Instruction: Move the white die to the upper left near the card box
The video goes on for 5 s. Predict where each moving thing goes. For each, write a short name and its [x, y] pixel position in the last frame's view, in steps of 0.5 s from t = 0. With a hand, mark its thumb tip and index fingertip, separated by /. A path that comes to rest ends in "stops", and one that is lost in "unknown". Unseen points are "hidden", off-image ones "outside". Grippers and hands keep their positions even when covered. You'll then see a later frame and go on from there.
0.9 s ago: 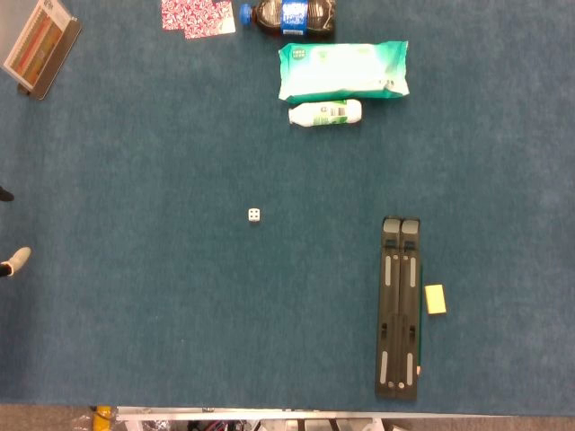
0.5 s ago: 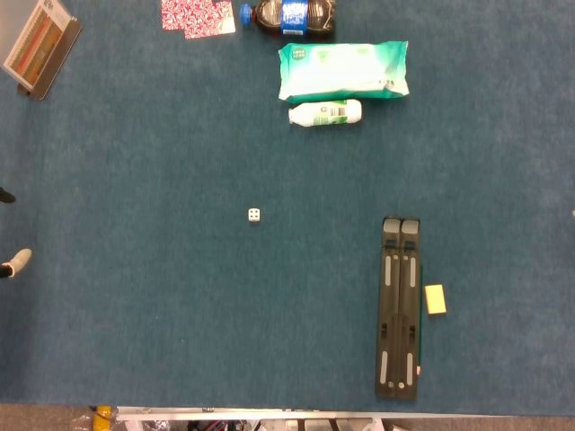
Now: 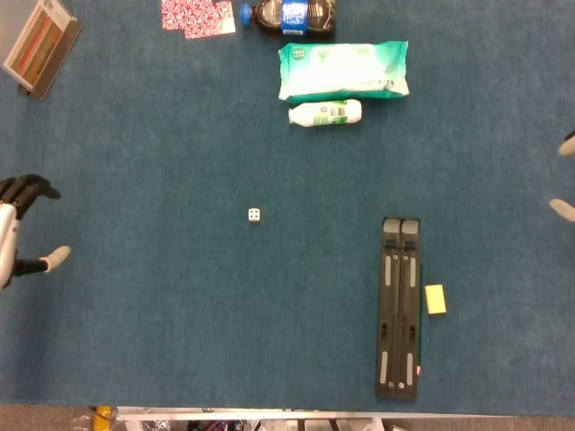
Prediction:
white die: [254, 215] [254, 215] [254, 215] [254, 215] [254, 215] [254, 215] [254, 215] [254, 215] [255, 216] [257, 214] [240, 197]
left robot hand: [68, 249]/[59, 196] [133, 247]/[134, 195] [189, 246]/[199, 198] [220, 238]/[234, 197] [235, 233]/[247, 201] [246, 231]/[259, 202] [250, 227]/[262, 201] [252, 223]/[259, 205] [253, 223]/[257, 210] [254, 221]/[258, 208] [238, 205]/[240, 191]
right robot hand: [552, 202]/[561, 153] [526, 202]/[529, 151] [528, 199]/[530, 149] [531, 199]/[534, 149] [533, 199]/[537, 150] [537, 199]/[541, 150] [539, 200]/[543, 151] [543, 200]/[548, 151] stops

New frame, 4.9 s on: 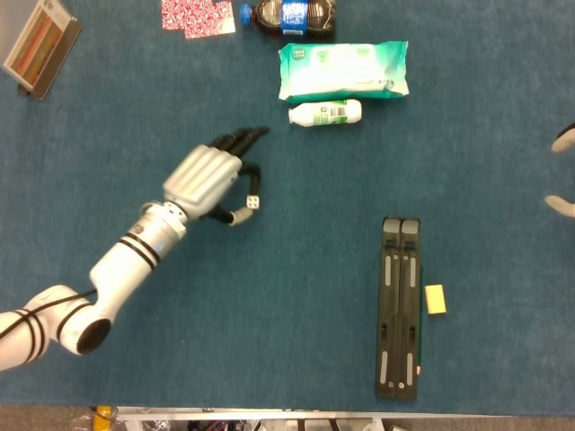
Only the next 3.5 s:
white die: [253, 202] [187, 176] [164, 139] [164, 101] [117, 58] stops
left robot hand: [251, 210]/[253, 197] [187, 185]/[184, 171] [164, 154]/[159, 135] [155, 196]/[153, 126] [145, 196]/[139, 135] [107, 191]/[101, 140] [43, 201]/[34, 149] outside
right robot hand: [547, 198]/[553, 149] [544, 200]/[550, 151] [539, 202]/[545, 153] [542, 205]/[548, 156] [544, 206]/[551, 157] [546, 202]/[553, 153] [546, 206]/[552, 158] [557, 225]/[565, 173]

